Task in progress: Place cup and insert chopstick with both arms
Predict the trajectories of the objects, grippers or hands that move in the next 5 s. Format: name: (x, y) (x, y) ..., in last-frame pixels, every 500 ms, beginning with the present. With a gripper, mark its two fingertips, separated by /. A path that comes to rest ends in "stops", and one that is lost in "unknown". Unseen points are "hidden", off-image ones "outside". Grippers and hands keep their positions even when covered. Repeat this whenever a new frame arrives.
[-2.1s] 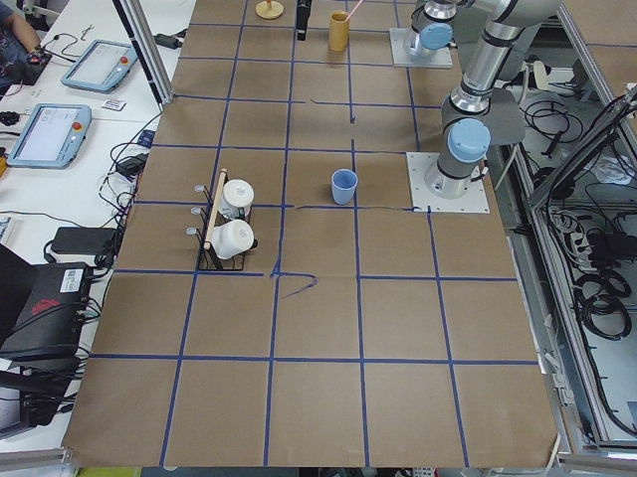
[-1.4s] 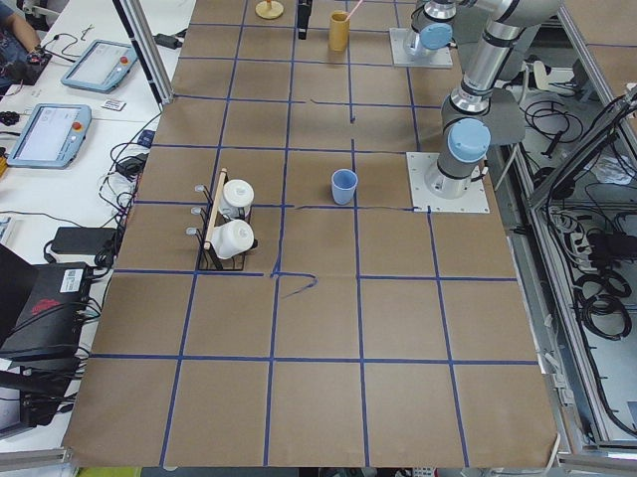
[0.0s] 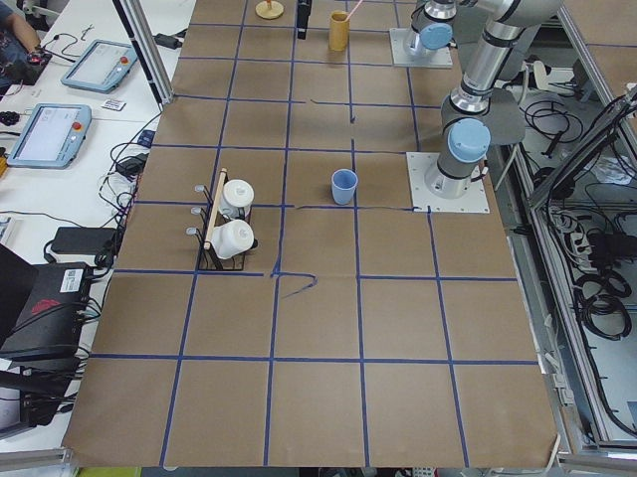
blue plastic cup: (343, 187) (343, 187) (343, 187) (343, 187) (343, 187) (343, 187) (343, 187) (343, 186) (343, 185) (342, 181) (325, 147)
pink chopstick: (351, 14) (351, 14) (351, 14) hidden hidden hidden (349, 16) (348, 16) (347, 15) (345, 14) (337, 7)
left gripper: (302, 40)/(302, 34) (302, 39)/(302, 33) (302, 39)/(302, 33) (303, 53)/(303, 46) (307, 74)/(307, 66) (321, 120)/(320, 111) (334, 159)/(332, 150) (338, 164)/(336, 157) (341, 169)/(341, 164) (343, 170)/(343, 166) (326, 134)/(326, 130)

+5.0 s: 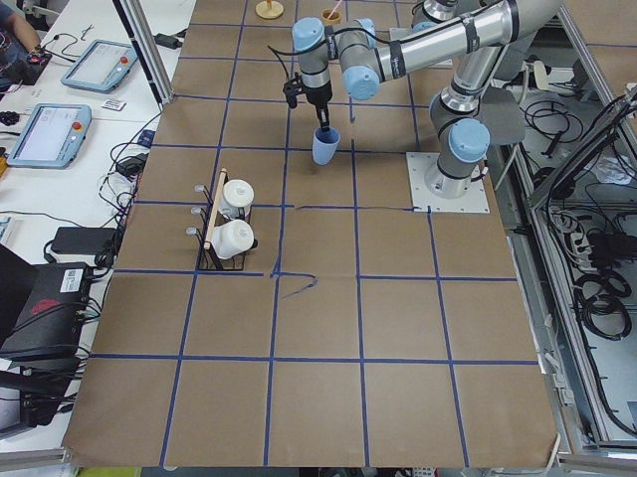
blue plastic cup: (324, 146) (322, 127) (312, 111) (302, 94) (292, 80) (290, 81) stops
pink chopstick: (336, 7) hidden hidden hidden hidden hidden hidden hidden (304, 26) (302, 33) (299, 44)
left gripper: (325, 133)/(325, 129) (322, 114)/(322, 110) (312, 98)/(312, 94) (301, 83)/(301, 79) (291, 67)/(291, 63) (298, 56)/(298, 51) (305, 44)/(304, 39) (311, 33)/(310, 28) (309, 48)/(308, 42) (308, 54)/(308, 48) (308, 56)/(308, 50)
right gripper: outside outside outside outside outside outside outside outside (313, 15)/(310, 13) (311, 21)/(308, 19) (310, 31)/(307, 29)

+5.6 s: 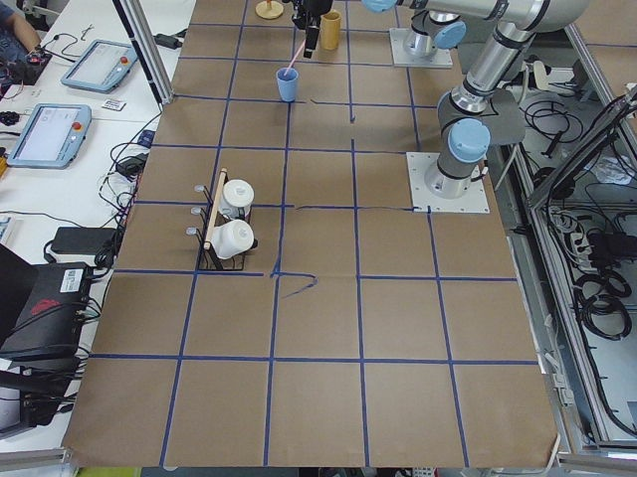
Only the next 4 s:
pink chopstick: (297, 56) (298, 65) (298, 66) (298, 67) stops

